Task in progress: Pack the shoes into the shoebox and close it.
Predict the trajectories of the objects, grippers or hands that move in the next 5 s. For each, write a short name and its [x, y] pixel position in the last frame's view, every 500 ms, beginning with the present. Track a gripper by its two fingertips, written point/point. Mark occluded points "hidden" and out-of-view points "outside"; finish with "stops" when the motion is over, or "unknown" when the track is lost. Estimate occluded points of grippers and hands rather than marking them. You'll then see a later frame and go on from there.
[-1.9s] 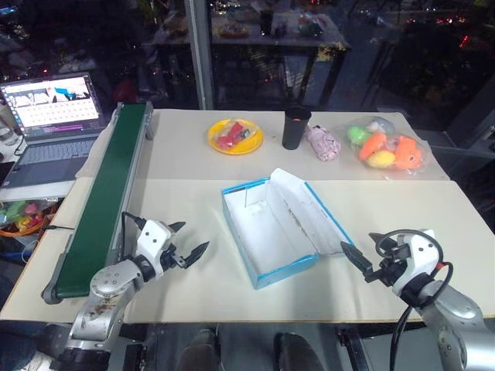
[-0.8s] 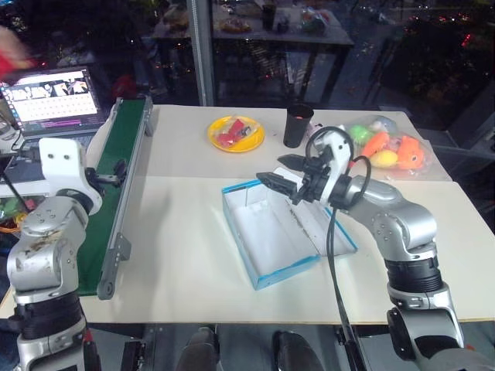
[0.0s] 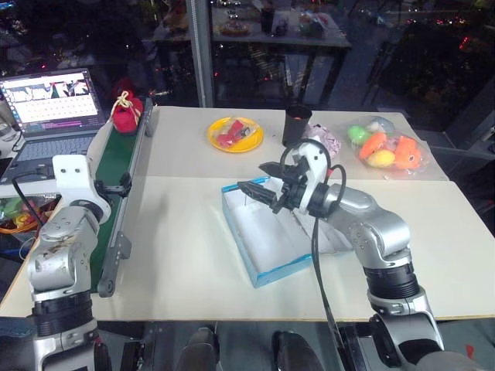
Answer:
red shoe with yellow laces: [127, 114] [119, 133] [115, 152] [119, 161] [186, 102] [254, 78] [283, 94] [312, 105] [294, 161] [292, 212] [289, 226]
left gripper: [43, 169]/[128, 175] [40, 176]/[116, 182] [52, 179]/[118, 185] [85, 173]/[126, 179] [164, 116]/[196, 125] [234, 96]/[264, 106] [243, 111]/[271, 120] [217, 120]/[248, 126] [208, 155]/[235, 163] [210, 177]/[235, 185] [204, 184]/[231, 191]
right gripper: [237, 183]/[258, 166] [234, 191]/[254, 172] [238, 192]/[259, 172] [243, 189]/[265, 168] [267, 129]/[281, 137] [289, 78]/[293, 111] [301, 79]/[304, 103] [323, 104]/[328, 99] [296, 158]/[300, 149] [289, 205]/[292, 197] [288, 218]/[287, 201]

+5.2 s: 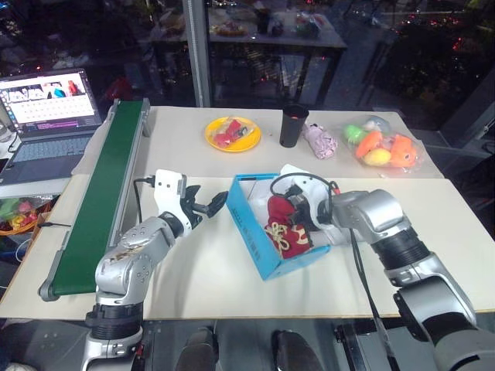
red shoe with yellow laces: hidden hidden hidden [54, 73] [106, 97] [110, 121] [106, 145] [102, 164] [134, 133] [210, 105] [258, 105]
left gripper: [200, 185]/[228, 192] [198, 180]/[226, 187] [142, 176]/[191, 182] [6, 175]/[108, 179] [7, 173]/[99, 177] [16, 171]/[108, 176] [45, 156]/[109, 160] [81, 159]/[109, 164] [118, 130]/[138, 136] [193, 102]/[212, 108] [241, 102]/[259, 108]
right gripper: [288, 220]/[285, 199] [260, 199]/[271, 179] [241, 185]/[261, 167] [244, 188]/[259, 168] [235, 193]/[250, 171] [230, 195]/[247, 172] [237, 194]/[256, 171] [241, 194]/[261, 171] [241, 170]/[265, 154] [259, 123]/[275, 131] [274, 103]/[282, 123]

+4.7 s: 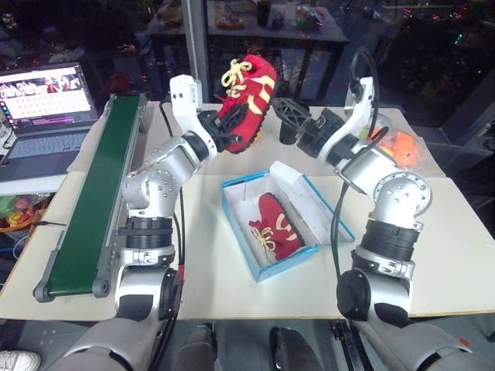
red shoe with yellow laces: [247, 103] [266, 107] [281, 107] [276, 141] [259, 205] [262, 219] [266, 233] [269, 246] [264, 240] [270, 237] [275, 235]
blue shoebox with hinged lid: [282, 222] [282, 222] [282, 222] [282, 222] [282, 222] [282, 222] [283, 223] [277, 232] [270, 227] [273, 224] [278, 224]
left gripper: [230, 99]/[248, 104] [248, 104]/[266, 110] [249, 109]/[268, 111] [214, 122]/[240, 119] [192, 149]/[218, 155] [201, 173]/[221, 191] [208, 195]/[222, 223] [209, 203]/[222, 233] [217, 206]/[228, 237] [223, 205]/[232, 237] [225, 206]/[230, 238]
right gripper: [272, 101]/[282, 124] [275, 104]/[282, 122] [282, 105]/[288, 120] [280, 138]/[288, 150] [263, 198]/[271, 204] [265, 213]/[274, 214] [268, 227]/[278, 223] [262, 239]/[272, 232] [259, 235]/[268, 225] [269, 216]/[285, 203] [336, 186]/[355, 181]

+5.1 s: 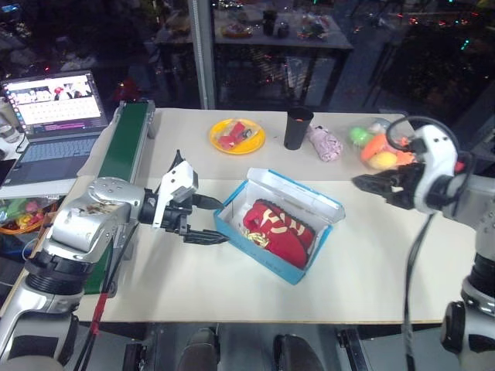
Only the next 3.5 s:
blue shoebox with hinged lid: [278, 224] [272, 222] [271, 222] [275, 206] [271, 206] [261, 225] [259, 230] [265, 230]
left gripper: [225, 206]/[230, 239] [229, 204]/[232, 237] [222, 204]/[227, 237] [217, 200]/[221, 233] [204, 198]/[209, 230] [200, 211]/[204, 246] [199, 221]/[204, 256] [204, 224]/[214, 254]
right gripper: [352, 180]/[371, 177] [351, 224]/[365, 212] [326, 220]/[337, 208] [325, 209]/[333, 198] [323, 202]/[331, 196] [279, 212]/[287, 207] [259, 227]/[267, 222] [304, 212]/[313, 207]

